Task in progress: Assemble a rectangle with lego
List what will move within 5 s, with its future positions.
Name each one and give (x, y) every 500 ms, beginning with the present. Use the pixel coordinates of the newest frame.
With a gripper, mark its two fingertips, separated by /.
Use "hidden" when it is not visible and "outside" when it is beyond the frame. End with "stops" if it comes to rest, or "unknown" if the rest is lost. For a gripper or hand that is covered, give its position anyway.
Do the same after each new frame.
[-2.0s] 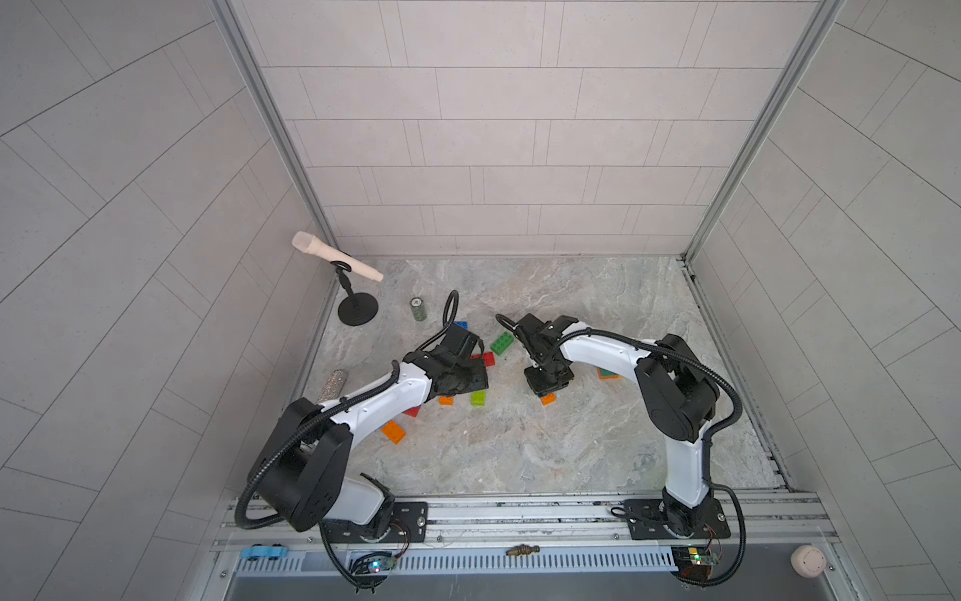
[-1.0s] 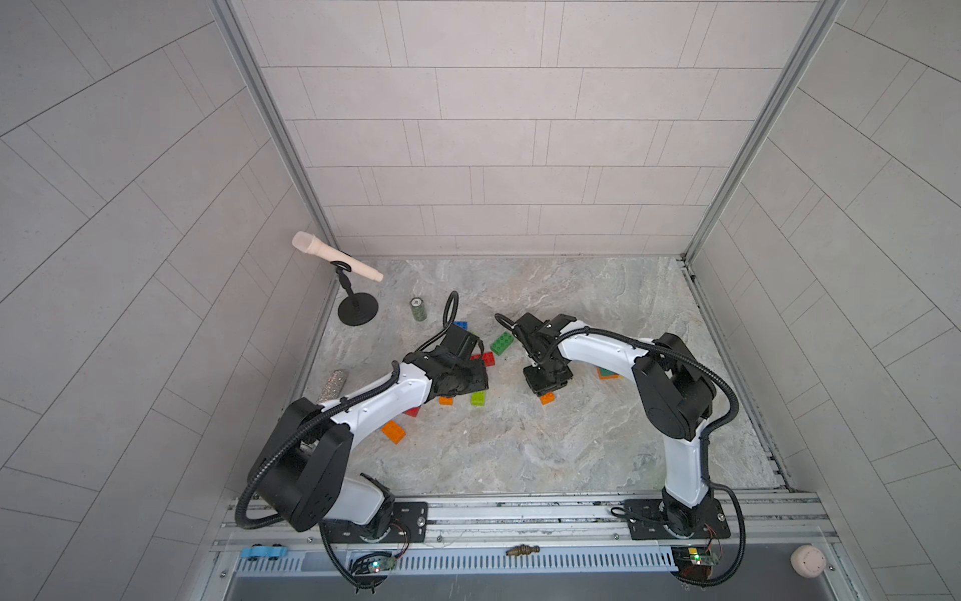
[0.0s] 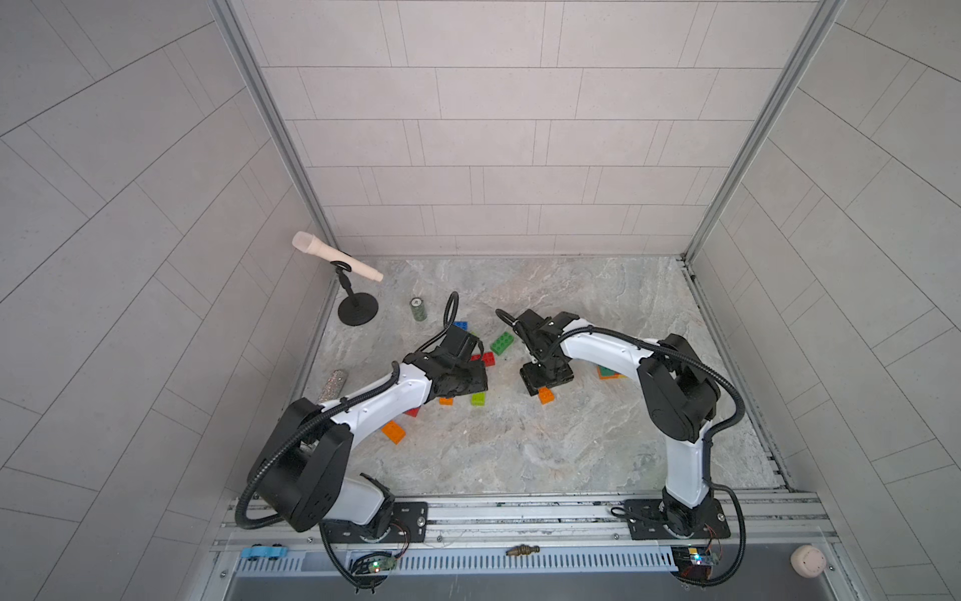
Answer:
lime green lego brick: (479, 392) (479, 392) (479, 392) (493, 408) (508, 424) hidden hidden hidden hidden hidden hidden
left gripper: (486, 386)/(468, 389) (484, 383)/(466, 385) (488, 390)/(468, 389) (503, 412)/(484, 406) (501, 421)/(483, 413) (462, 395)/(444, 395) (438, 380)/(420, 385) (438, 380)/(420, 385) (438, 380)/(420, 385) (438, 380)/(420, 385) (493, 380)/(483, 409)
right gripper: (526, 374)/(535, 392) (539, 334)/(545, 356) (533, 344)/(539, 366) (540, 361)/(547, 382) (538, 380)/(547, 401) (508, 404)/(520, 424) (488, 419)/(504, 438) (486, 421)/(502, 439) (486, 421)/(503, 439) (488, 409)/(503, 428) (530, 362)/(541, 379)

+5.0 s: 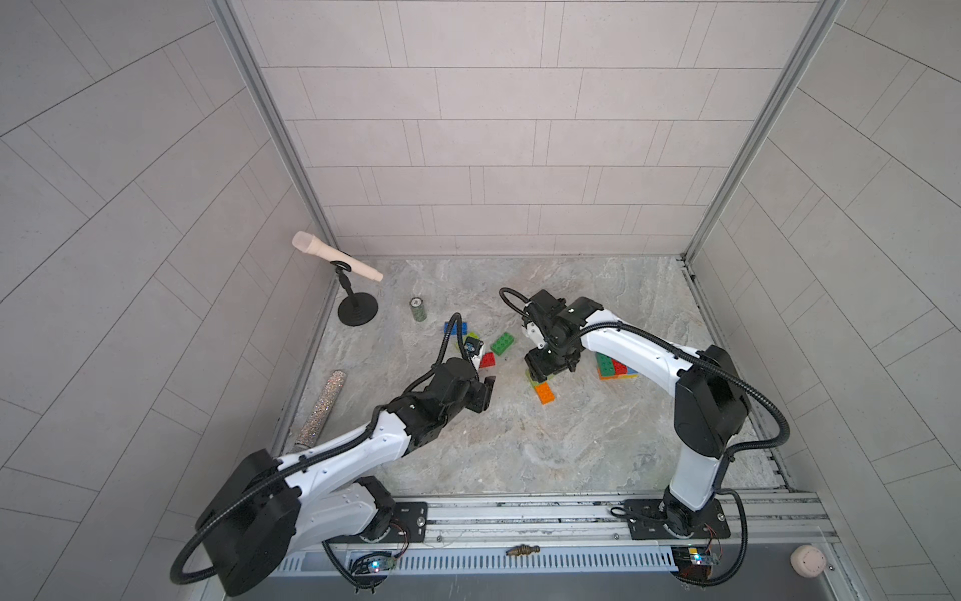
long orange lego brick: hidden hidden hidden hidden hidden hidden hidden hidden hidden (447, 391) (475, 412)
left gripper: (493, 380)/(483, 409) (503, 377)/(495, 406) (505, 377)/(496, 405) (506, 376)/(497, 405) (508, 375)/(497, 404) (508, 374)/(497, 403) (507, 374)/(496, 403) (496, 378)/(482, 400) (478, 385)/(459, 394) (461, 392)/(435, 389) (487, 416)/(465, 407)

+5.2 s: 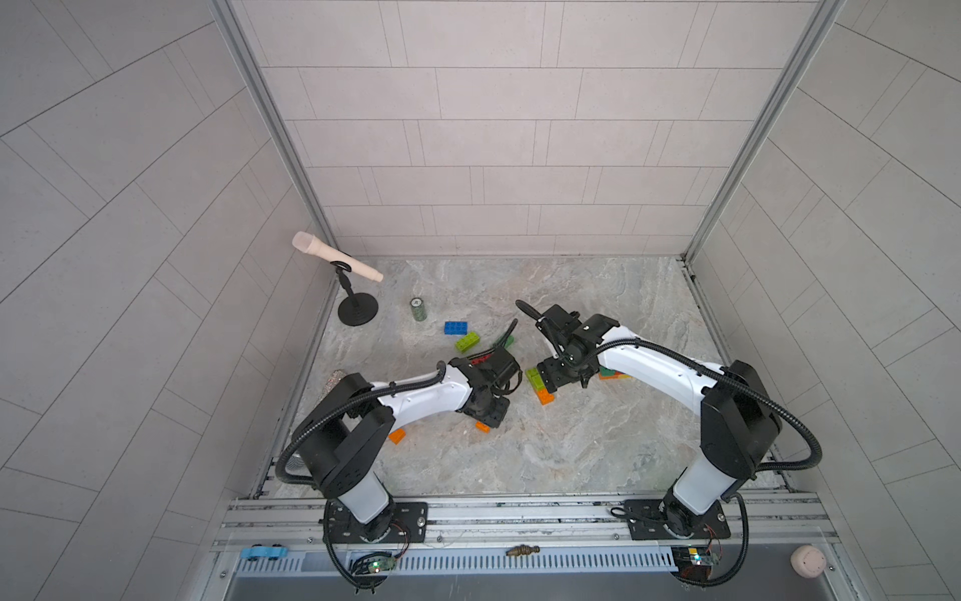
long orange lego brick: (486, 421) (490, 424) hidden hidden hidden hidden (455, 445) (455, 500) (455, 556) stops
left gripper: (497, 425)/(478, 415) (473, 386)/(453, 388) (434, 385)/(416, 391) (434, 386)/(416, 392) (434, 386)/(416, 392) (435, 377)/(424, 388) (435, 364)/(434, 382) (440, 364)/(438, 382) (444, 365)/(443, 382) (430, 373)/(429, 392) (407, 371)/(409, 387)
right gripper: (541, 370)/(551, 391) (510, 391)/(524, 412) (470, 419)/(486, 437) (470, 421)/(488, 437) (468, 419)/(486, 436) (476, 401)/(492, 419) (486, 377)/(500, 395) (486, 396)/(501, 415) (486, 415)/(502, 434) (485, 470)/(507, 482) (479, 539)/(490, 554)

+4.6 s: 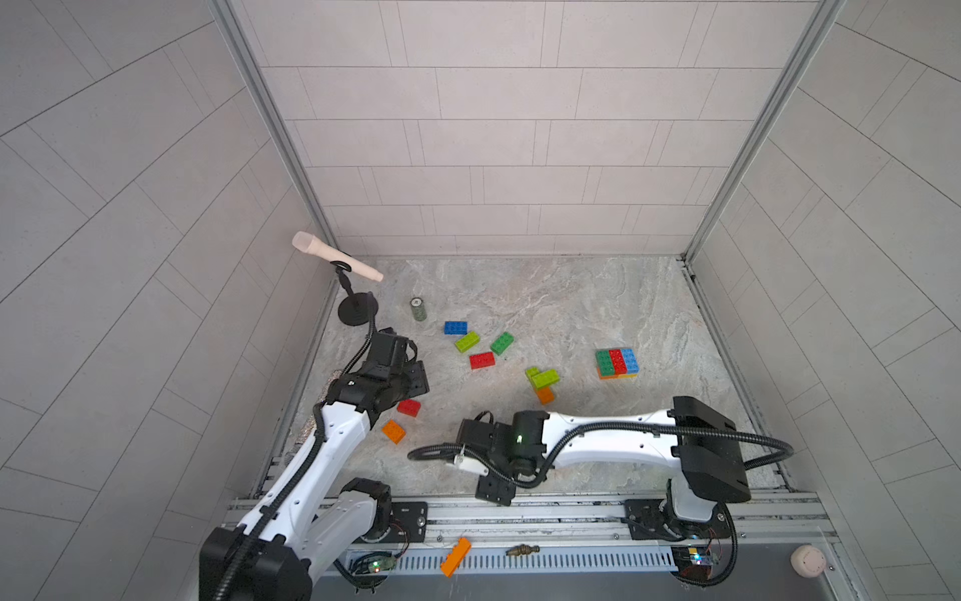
long orange lego brick: (455, 556) (455, 556) (455, 556) hidden hidden hidden hidden hidden hidden (505, 335) (516, 338)
left gripper: (425, 374)/(425, 392) (402, 370)/(405, 386) (396, 370)/(399, 386) (403, 367)/(406, 383) (411, 364)/(413, 380) (414, 362)/(416, 379) (436, 375)/(435, 386) (497, 406)/(485, 404) (531, 422)/(513, 412) (517, 366)/(508, 371) (523, 331)/(515, 346)
right gripper: (480, 494)/(506, 502) (479, 550)/(486, 566) (458, 551)/(464, 569) (481, 475)/(494, 491) (489, 438)/(505, 451) (485, 448)/(501, 460) (511, 430)/(525, 444) (555, 392)/(561, 412) (580, 370)/(581, 392) (552, 379)/(561, 400) (534, 358)/(530, 375)

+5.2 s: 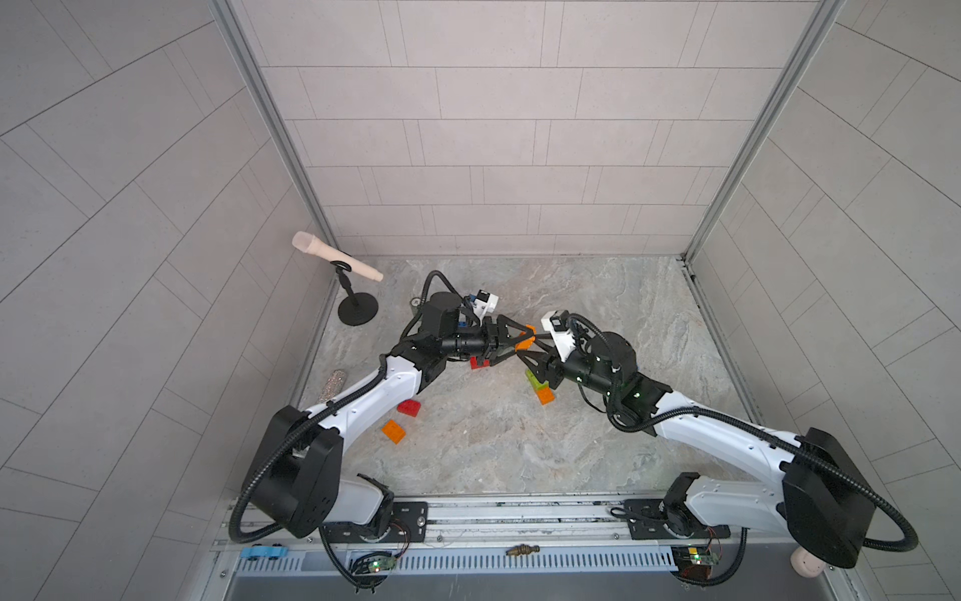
long orange lego brick: (524, 340) (527, 342) (539, 358) (572, 389) (591, 415) (592, 421) (576, 410) (570, 405) (571, 404) (571, 404) (555, 396)
left gripper: (533, 331)/(521, 347) (533, 333)/(521, 351) (519, 334)/(511, 353) (500, 330)/(490, 349) (494, 335)/(484, 353) (496, 342)/(487, 361) (509, 356)/(498, 377) (512, 364)/(502, 387) (510, 368)/(500, 392) stops
right gripper: (533, 341)/(518, 355) (534, 337)/(520, 351) (545, 349)/(529, 361) (573, 381)/(570, 391) (584, 407)/(602, 420) (582, 414)/(607, 425) (564, 405)/(591, 408) (557, 402)/(584, 400) (556, 403)/(583, 398) (557, 404)/(583, 398) (543, 393)/(569, 387)

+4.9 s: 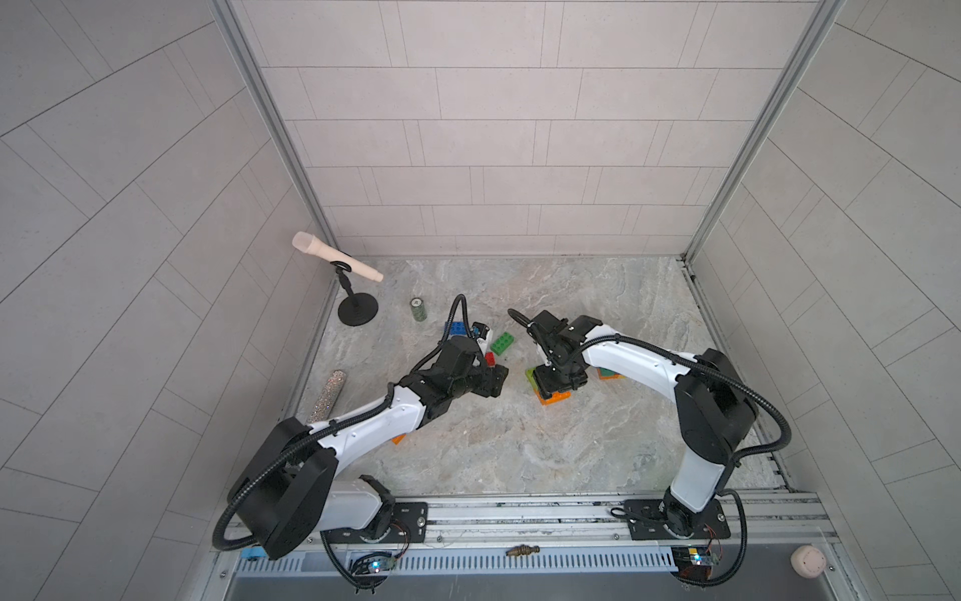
long red lego brick: (482, 361) (482, 361) (482, 361) (482, 361) (482, 361) (482, 361) hidden hidden hidden (482, 404) hidden
left gripper: (508, 370)/(497, 395) (508, 370)/(499, 395) (509, 370)/(499, 395) (508, 369)/(498, 394) (505, 367)/(496, 392) (496, 361)/(489, 386) (498, 357)/(494, 379) (493, 353)/(491, 371) (488, 358)/(490, 374) (494, 382)/(478, 394) (447, 369)/(440, 385)
right gripper: (544, 394)/(569, 388) (541, 391)/(566, 382) (541, 391)/(566, 382) (541, 391)/(566, 382) (539, 393)/(566, 382) (545, 398)/(569, 386) (548, 406)/(571, 390) (549, 373)/(563, 384) (547, 359)/(556, 380) (525, 371)/(534, 393) (483, 389)/(491, 412)

